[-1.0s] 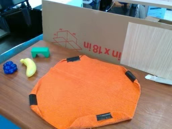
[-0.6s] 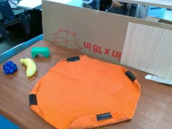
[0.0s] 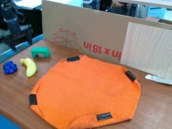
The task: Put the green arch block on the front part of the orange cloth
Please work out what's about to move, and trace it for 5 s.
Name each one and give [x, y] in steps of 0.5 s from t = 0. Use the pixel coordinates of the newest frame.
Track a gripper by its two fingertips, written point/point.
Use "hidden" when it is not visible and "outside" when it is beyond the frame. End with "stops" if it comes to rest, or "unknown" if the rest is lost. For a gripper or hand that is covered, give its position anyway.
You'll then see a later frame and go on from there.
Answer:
green arch block: [41, 52] [41, 52] [41, 52] [41, 52] [41, 52] [41, 52] [40, 53] [53, 58] [66, 62] [79, 72] [84, 93]
black robot gripper: [15, 50]/[31, 44] [33, 50]/[45, 42] [37, 49]/[47, 42] [37, 51]/[46, 44] [39, 52]/[47, 46] [39, 56]/[45, 50] [38, 57]/[43, 53] [50, 60]/[58, 59] [62, 64]/[72, 65] [74, 72]/[83, 76] [79, 94]/[86, 99]

